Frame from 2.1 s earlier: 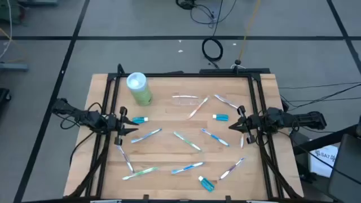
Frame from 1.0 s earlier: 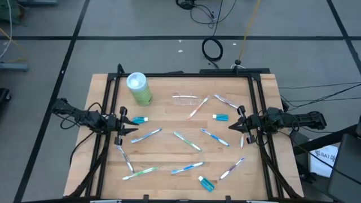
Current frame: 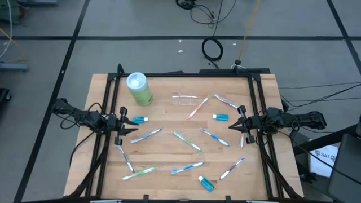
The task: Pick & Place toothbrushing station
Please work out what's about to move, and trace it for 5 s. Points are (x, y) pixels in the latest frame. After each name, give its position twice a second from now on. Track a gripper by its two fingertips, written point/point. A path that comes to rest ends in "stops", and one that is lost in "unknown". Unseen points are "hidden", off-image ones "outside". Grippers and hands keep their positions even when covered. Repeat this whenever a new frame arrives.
blue and white toothbrush: (147, 135) (147, 135) (147, 135) (147, 135) (147, 135) (147, 135) (147, 135) (149, 135) (157, 132) (166, 126) (175, 122)
robot's left gripper: (139, 126)/(139, 130) (138, 124)/(137, 128) (136, 121)/(135, 125) (136, 120)/(136, 124) (150, 125)/(150, 129) (142, 134)/(143, 137) (140, 137)/(141, 140) (142, 139)/(142, 140) (157, 130)/(157, 130) (165, 114)/(165, 114) (171, 117)/(171, 117)
robot's right gripper: (229, 129)/(229, 129) (229, 129)/(229, 129) (229, 129)/(229, 129) (230, 128)/(230, 128) (230, 128)/(230, 128) (230, 128)/(229, 128) (230, 128)/(229, 128) (231, 116)/(231, 116) (227, 111)/(227, 110) (206, 107)/(207, 106) (191, 115)/(191, 110)

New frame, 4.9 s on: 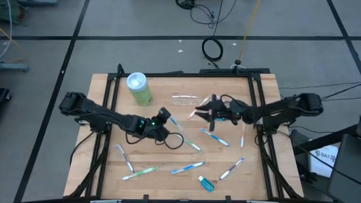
blue and white toothbrush: (174, 122) (179, 123) (182, 124) (184, 123) (184, 121) (185, 120) (185, 117) (187, 114) stops
robot's left gripper: (169, 116)/(169, 116) (176, 118)/(176, 118) (180, 119)/(180, 119) (182, 118)/(182, 118) (183, 115)/(183, 115) (184, 117)/(184, 118) (184, 114)/(183, 118) (175, 114)/(176, 119) (181, 111)/(182, 116) (189, 113)/(189, 118) (188, 113)/(189, 116)
robot's right gripper: (194, 113)/(194, 109) (185, 117)/(185, 111) (183, 122)/(183, 116) (183, 122)/(182, 116) (183, 122)/(183, 120) (183, 120)/(183, 119) (184, 116)/(184, 116) stops

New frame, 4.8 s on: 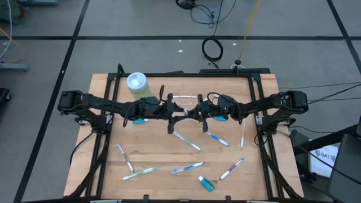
blue and white toothbrush: (186, 114) (185, 112) (180, 105) (175, 94) (173, 91) (175, 92) (175, 92) (175, 92) (176, 92) (179, 87) (179, 87)
robot's left gripper: (188, 112)/(189, 117) (188, 111)/(188, 112) (184, 103)/(184, 103) (173, 88)/(174, 89) (174, 86)/(175, 86) (176, 90)/(177, 91) (175, 90)/(177, 92) (175, 90)/(177, 92) (175, 90)/(177, 93) (174, 89)/(178, 93) (167, 112)/(169, 118)
robot's right gripper: (185, 115)/(185, 114) (184, 114)/(184, 112) (185, 112)/(185, 107) (186, 110)/(188, 104) stops

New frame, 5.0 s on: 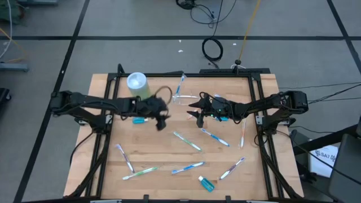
robot's left gripper: (167, 112)/(169, 118) (152, 113)/(155, 119) (149, 113)/(151, 119) (142, 118)/(143, 124) (150, 118)/(150, 125) (149, 117)/(149, 123) (148, 120)/(148, 126) (147, 120)/(145, 126) (140, 121)/(137, 127) stops

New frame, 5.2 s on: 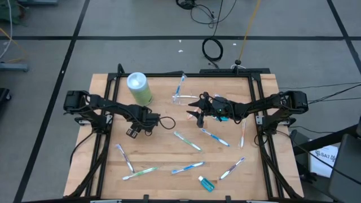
robot's left gripper: (141, 122)/(138, 126) (151, 123)/(149, 126) (185, 116)/(185, 120) (193, 96)/(194, 100) (191, 87)/(193, 89) (184, 86)/(187, 88) (180, 85)/(183, 86) (180, 86)/(183, 87) (179, 86)/(182, 87) (178, 87)/(184, 89) (179, 83)/(185, 86)
robot's right gripper: (187, 111)/(188, 105) (187, 111)/(188, 105) (197, 108)/(198, 102) (204, 107)/(206, 102) stops

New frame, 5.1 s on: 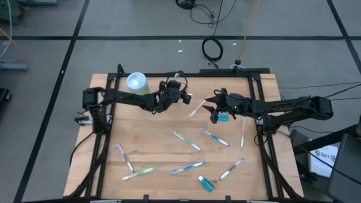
purple and white toothbrush: hidden hidden hidden (227, 102) (227, 102) (227, 102) (227, 102) (219, 99) (211, 100) (203, 103) (183, 94)
robot's left gripper: (180, 83)/(186, 87) (173, 88)/(177, 93) (163, 99)/(166, 104) (163, 96)/(166, 102) (164, 95)/(167, 101) (164, 95)/(168, 101) (164, 95)/(168, 101) (164, 96)/(168, 101) (167, 105)/(170, 111) (169, 105)/(171, 110) (166, 103)/(168, 109)
robot's right gripper: (202, 105)/(205, 100) (204, 106)/(206, 101) (213, 100)/(217, 96) (218, 101)/(222, 97) (218, 101)/(222, 97) (220, 101)/(224, 97) (221, 100)/(222, 100) (214, 93)/(214, 93) (203, 100)/(203, 100) (200, 105)/(200, 105) (180, 89)/(180, 89)

